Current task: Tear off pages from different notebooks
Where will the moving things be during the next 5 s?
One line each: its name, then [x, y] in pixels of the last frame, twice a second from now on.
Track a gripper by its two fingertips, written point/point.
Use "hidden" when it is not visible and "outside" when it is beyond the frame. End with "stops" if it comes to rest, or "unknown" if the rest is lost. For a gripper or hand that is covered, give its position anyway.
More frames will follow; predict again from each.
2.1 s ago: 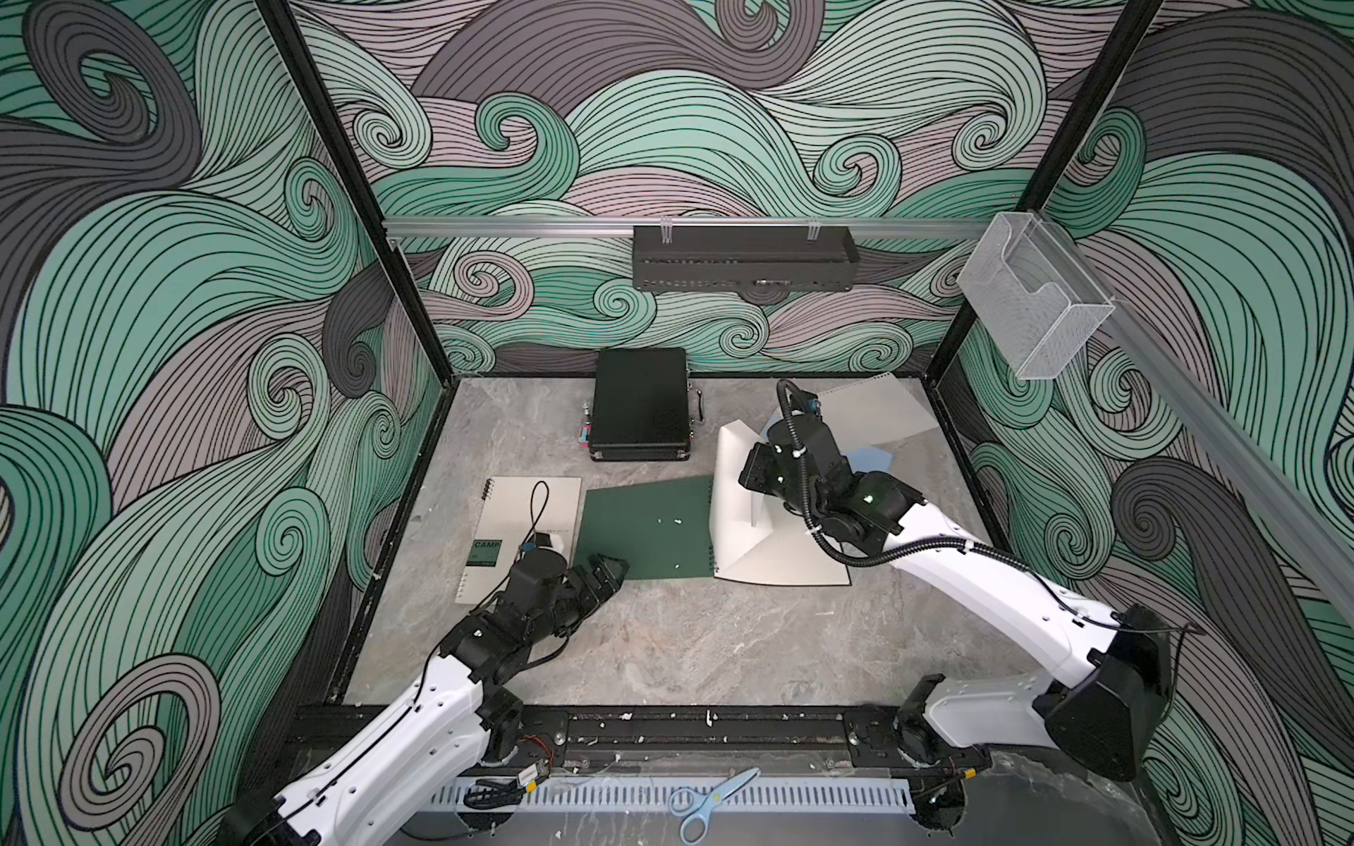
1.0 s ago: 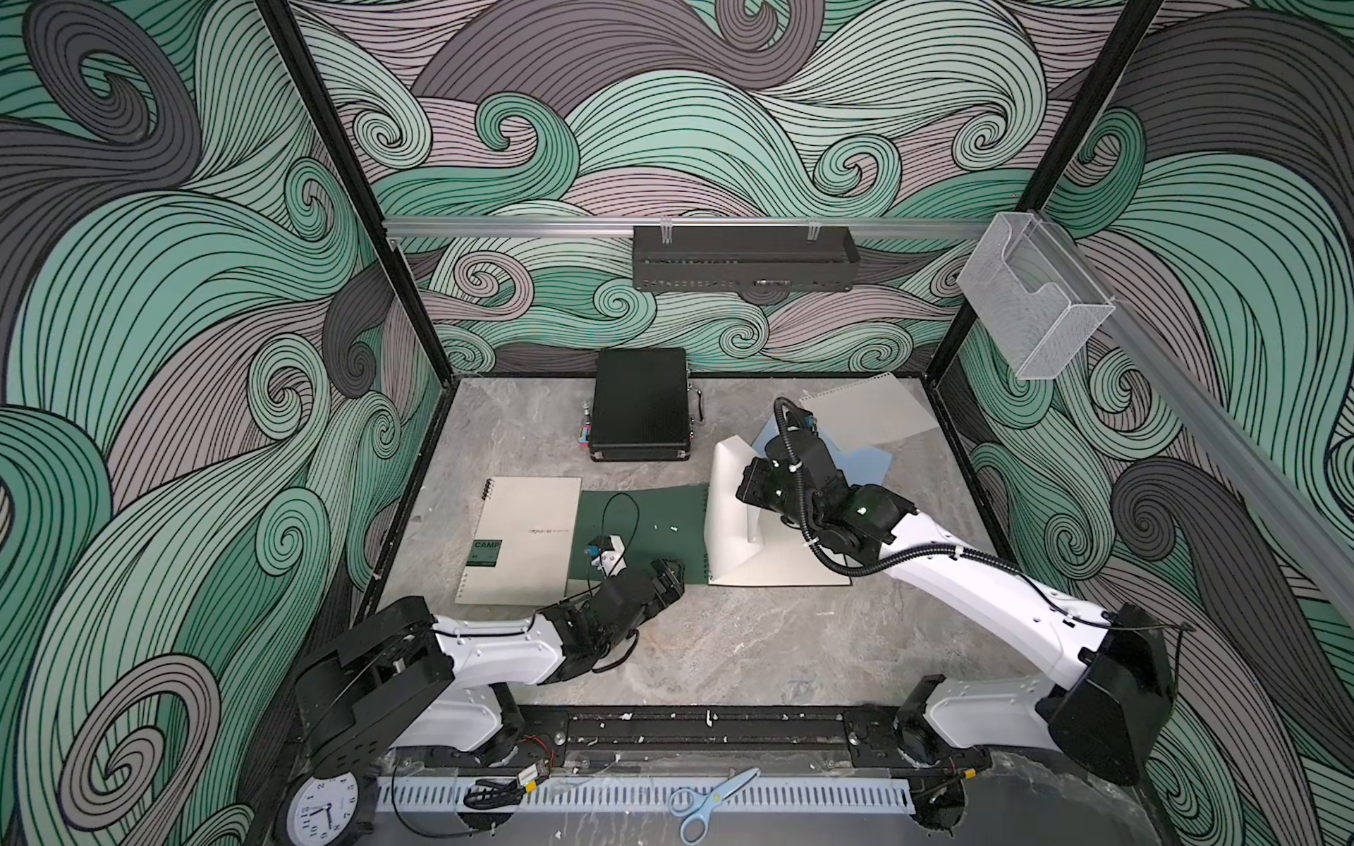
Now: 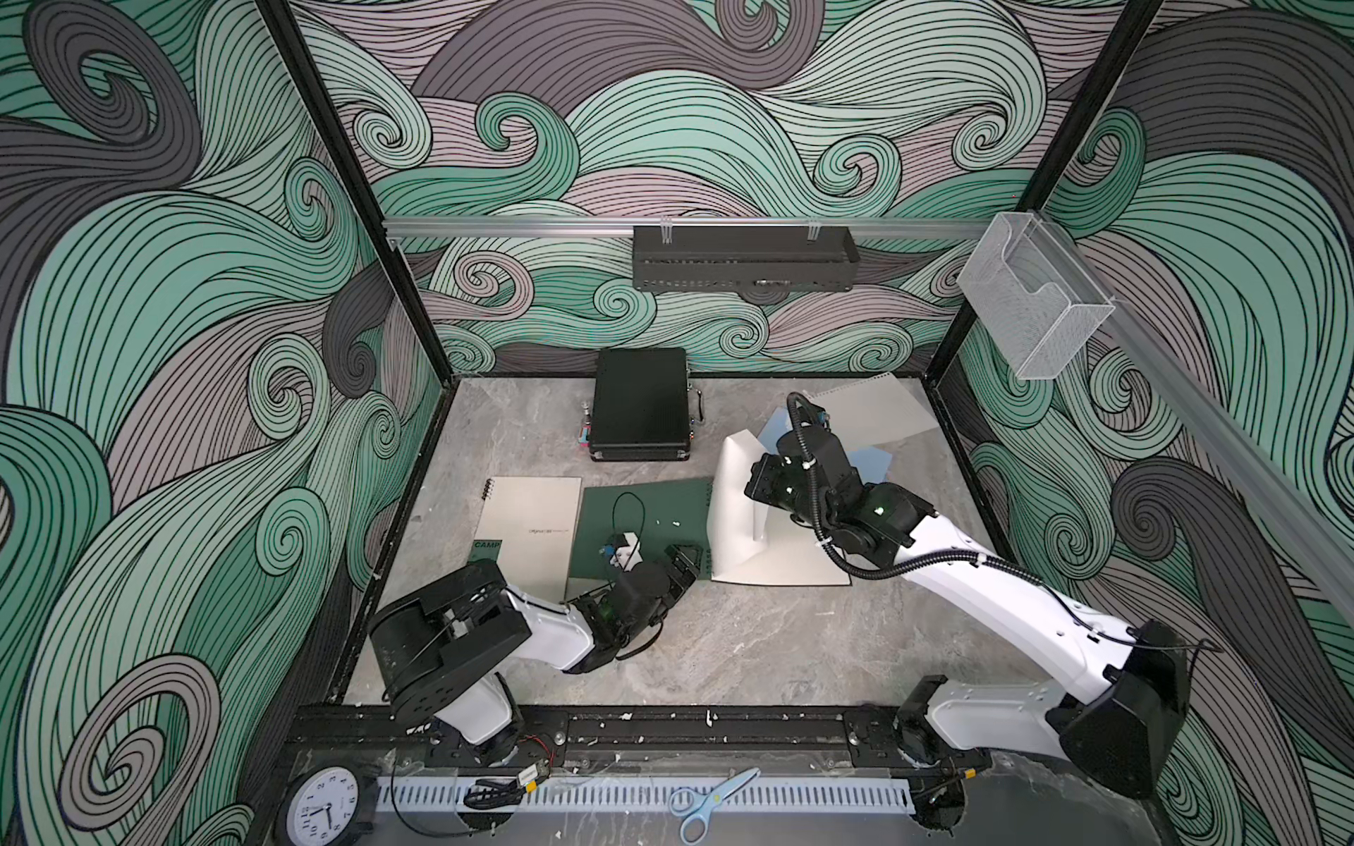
dark green spiral notebook: [709, 531] [709, 525] [709, 522] [707, 528] [705, 538] [697, 543] [692, 544] [704, 562] [724, 579] [733, 587] [736, 599]
white notebook page: [745, 505] [749, 509] [752, 511] [754, 522] [757, 539] [790, 536] [816, 538] [830, 538] [839, 543] [858, 559] [893, 560]
robot's left gripper: [674, 583]/[699, 551] [671, 552]/[687, 526] [664, 541]/[674, 521] [663, 522]/[669, 511] [655, 530]/[655, 529] [643, 539]/[643, 538] [639, 529]/[640, 528] [637, 522]/[638, 522] [662, 537]/[684, 544] [700, 565]/[734, 590] [719, 581]/[753, 613]
robot's right gripper: [754, 467]/[755, 467] [762, 482]/[763, 482] [766, 491]/[767, 491] [766, 494]/[767, 495] [798, 524]/[799, 524] [810, 526]/[811, 526] [862, 543]/[863, 543] [872, 534]/[872, 534] [875, 542]/[876, 543] [911, 574]/[911, 574] [948, 572]/[948, 572]

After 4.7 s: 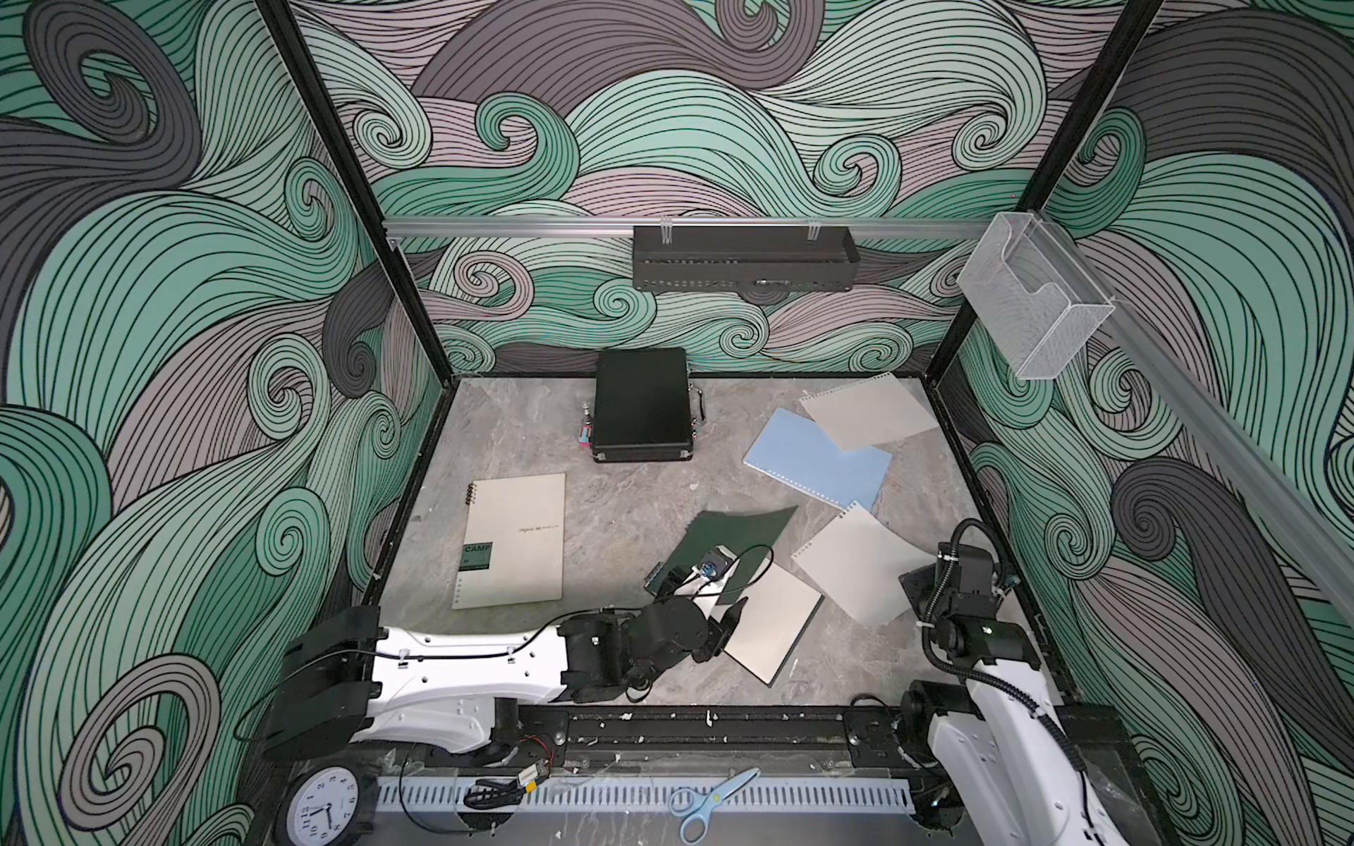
dark green spiral notebook: [736, 590] [736, 599] [736, 599] [736, 599] [736, 599] [736, 599] [736, 599] [736, 598] [737, 597] [744, 596] [771, 589]
white notebook page: [865, 565] [906, 559] [920, 563] [911, 577] [914, 585] stops
robot's left gripper: [710, 570]/[744, 599] [712, 569]/[751, 592] [650, 576]/[692, 575] [618, 584]/[661, 575] [612, 586]/[655, 575] [608, 589]/[651, 576] [616, 590]/[657, 576] [621, 601]/[659, 586] [626, 611]/[663, 594] [663, 586]/[695, 569] [700, 551]/[730, 538]
robot's right gripper: [921, 585]/[921, 586] [966, 554]/[966, 555] [964, 600]/[964, 601] [952, 620]/[953, 621] [944, 593]/[953, 644] [953, 566]/[978, 627] [851, 520]/[897, 550] [791, 530]/[841, 542] [774, 539]/[822, 548] [749, 546]/[794, 553] [755, 517]/[797, 534]

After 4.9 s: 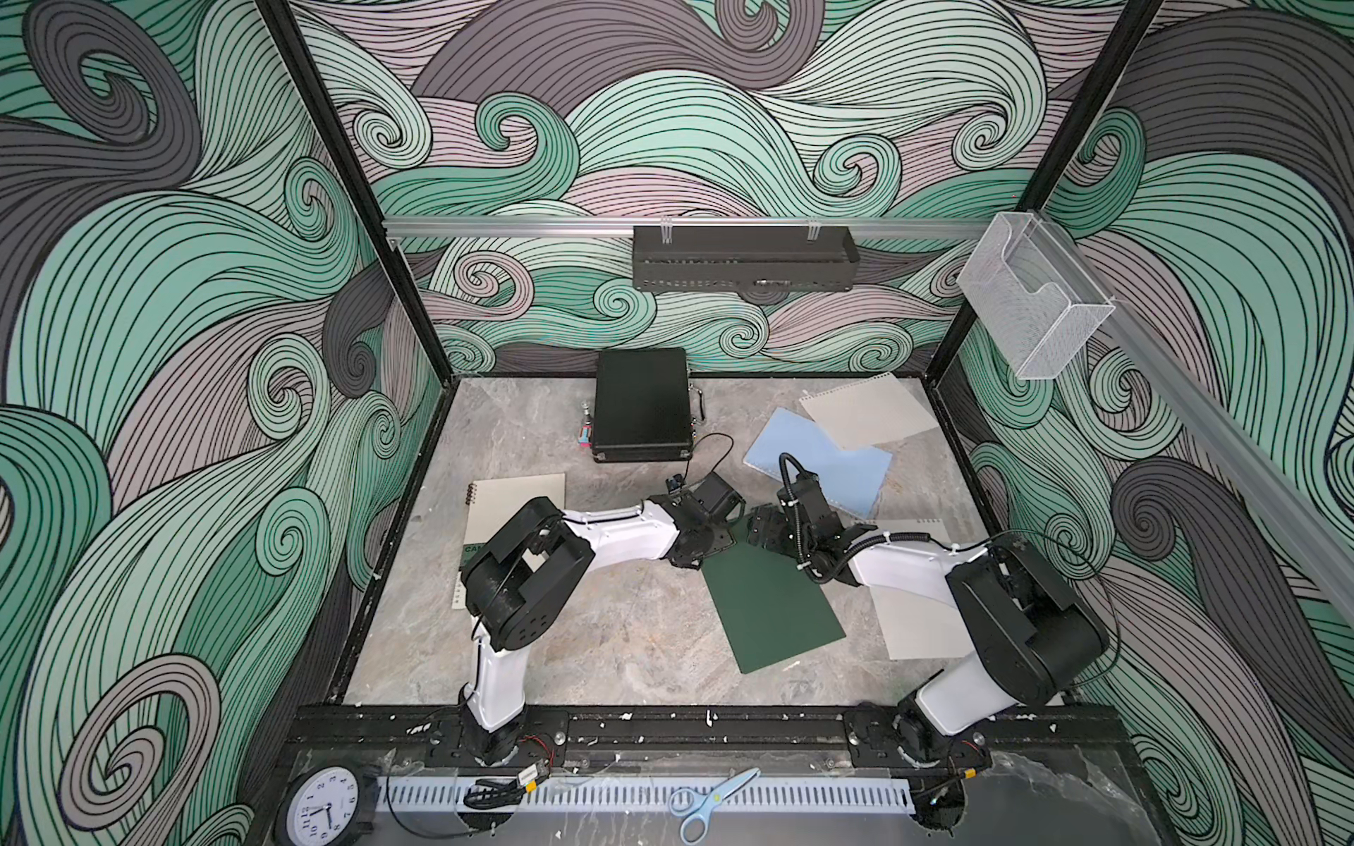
robot's left gripper: [696, 551]/[725, 538] [714, 539]/[745, 530] [680, 534]/[713, 528] [612, 492]/[652, 489] [497, 495]/[539, 468] [476, 516]/[516, 493] [468, 545]/[497, 517] [462, 560]/[488, 528] [474, 572]/[497, 539] [495, 561]/[516, 529] [527, 549]/[547, 520]
robot's right gripper: [750, 524]/[793, 538] [765, 494]/[803, 515] [773, 481]/[813, 505] [749, 478]/[795, 494] [671, 501]/[720, 505] [636, 529]/[681, 530] [605, 528]/[647, 529] [600, 536]/[641, 536] [593, 534]/[631, 535] [590, 543]/[623, 546] [597, 555]/[629, 559]

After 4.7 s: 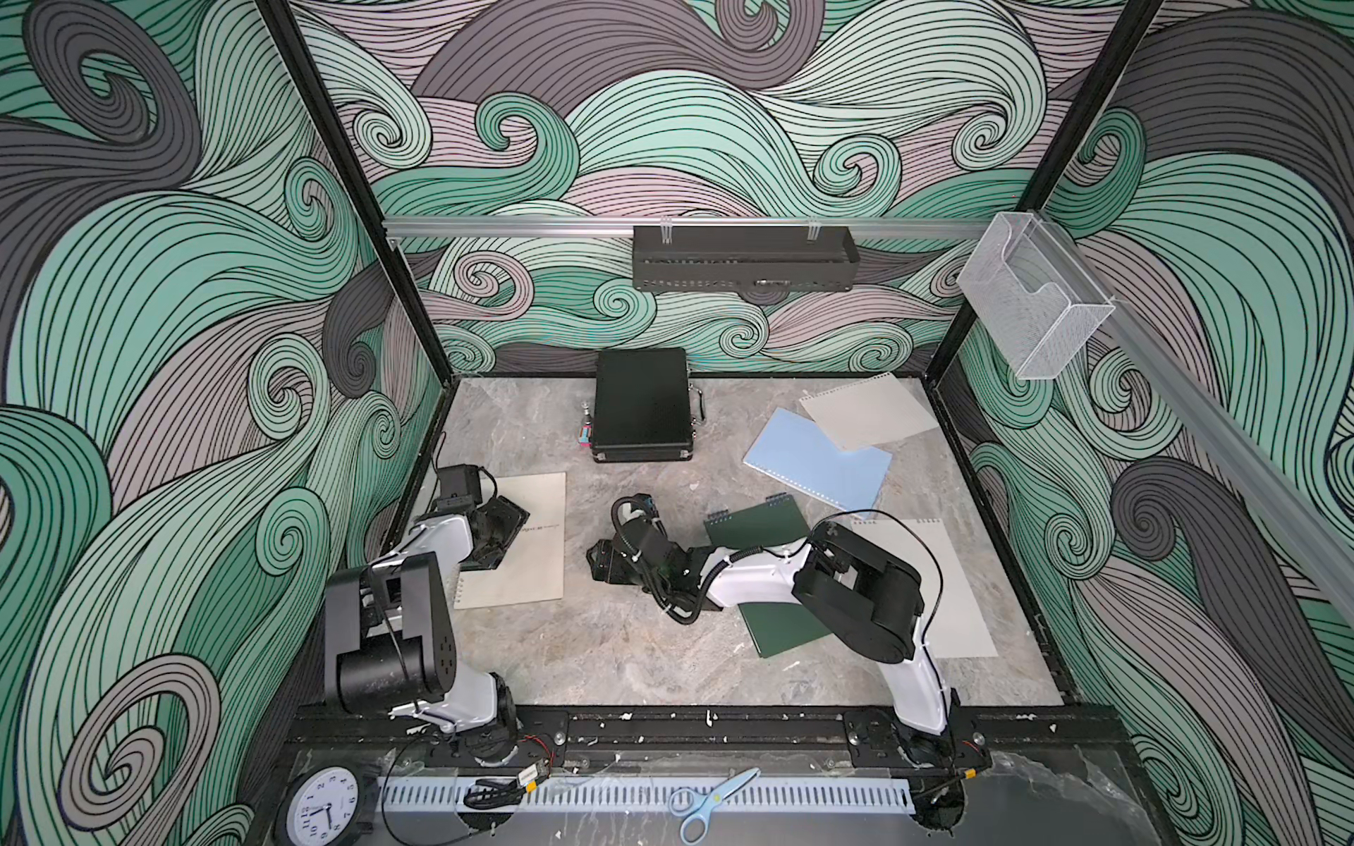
beige notebook with green label: [512, 539] [512, 539] [512, 539] [512, 539] [521, 540] [567, 543] [611, 548] stops
robot's left gripper: [508, 550]/[526, 519] [514, 558]/[538, 529] [442, 549]/[468, 515] [446, 566]/[471, 519] [462, 538]/[481, 492] [530, 532]/[553, 491] [567, 559]/[597, 520] [569, 563]/[601, 524] [569, 563]/[603, 526] [570, 570]/[605, 534] [558, 585]/[596, 548]
robot's right gripper: [590, 553]/[624, 556] [597, 555]/[630, 559] [575, 551]/[610, 553] [565, 555]/[598, 555] [564, 555]/[598, 556] [593, 554]/[627, 556] [641, 529]/[672, 537] [638, 531]/[668, 539] [641, 533]/[666, 538] [640, 534]/[657, 538] [626, 536]/[639, 539]

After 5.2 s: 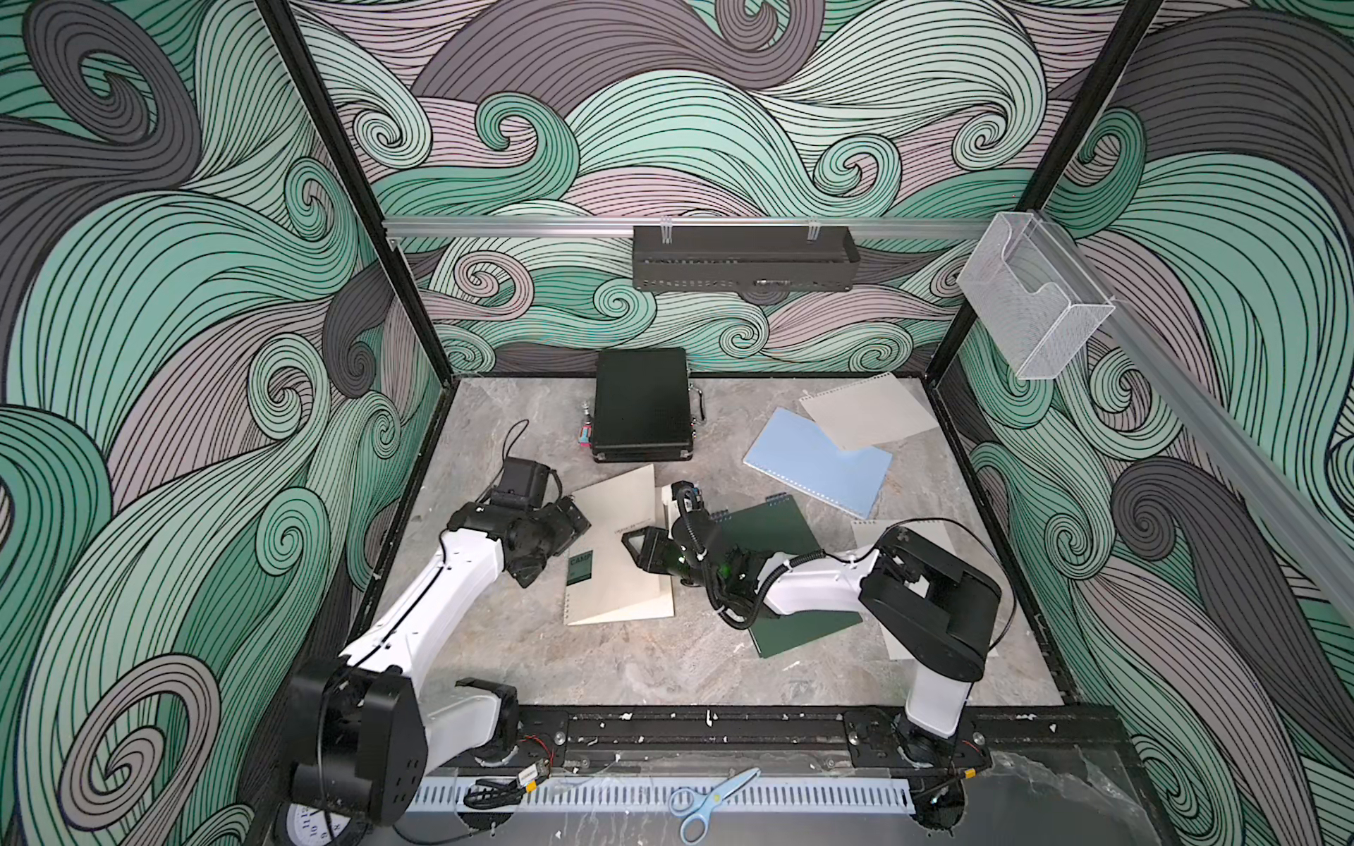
robot's left gripper: [545, 565]/[585, 527] [549, 503]/[593, 471] [556, 503]/[602, 479] [554, 513]/[600, 488] [554, 510]/[579, 496] [565, 506]/[569, 504] [567, 502]/[568, 501] [575, 498]/[576, 498] stops
robot's right gripper: [624, 537]/[638, 540] [608, 539]/[623, 539] [572, 565]/[589, 557] [552, 581]/[572, 568] [541, 581]/[561, 564] [582, 573]/[601, 558] [637, 558]/[662, 548] [662, 561]/[691, 553] [664, 554]/[688, 550] stops

